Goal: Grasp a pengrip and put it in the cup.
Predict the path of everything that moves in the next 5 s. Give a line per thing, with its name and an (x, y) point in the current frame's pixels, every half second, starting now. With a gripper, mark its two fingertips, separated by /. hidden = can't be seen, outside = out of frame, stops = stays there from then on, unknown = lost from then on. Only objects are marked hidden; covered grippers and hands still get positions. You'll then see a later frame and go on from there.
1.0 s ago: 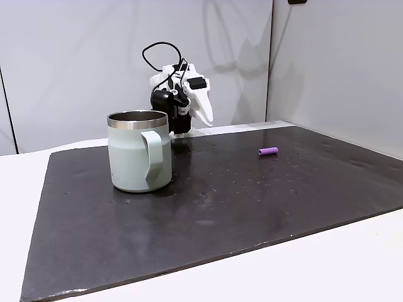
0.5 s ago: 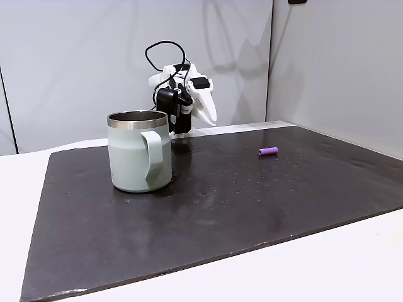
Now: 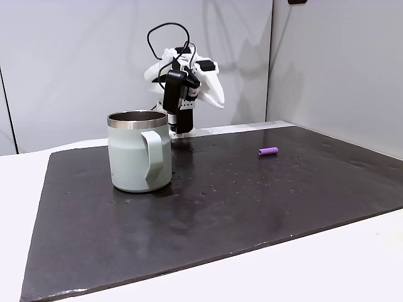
purple pengrip: (268, 151) (268, 151) (268, 151) (268, 151) (268, 151) (268, 151) (269, 126) (270, 101) (256, 79) (188, 70) (156, 76)
white robot gripper: (224, 103)/(223, 108) (243, 79)/(241, 83) (255, 100)/(250, 100) (268, 121)/(259, 118) (275, 141)/(265, 135) (276, 159)/(265, 151) (275, 131)/(267, 126) (275, 103)/(268, 101) (261, 80)/(256, 79) (191, 72)/(190, 73) (158, 78)/(158, 77)

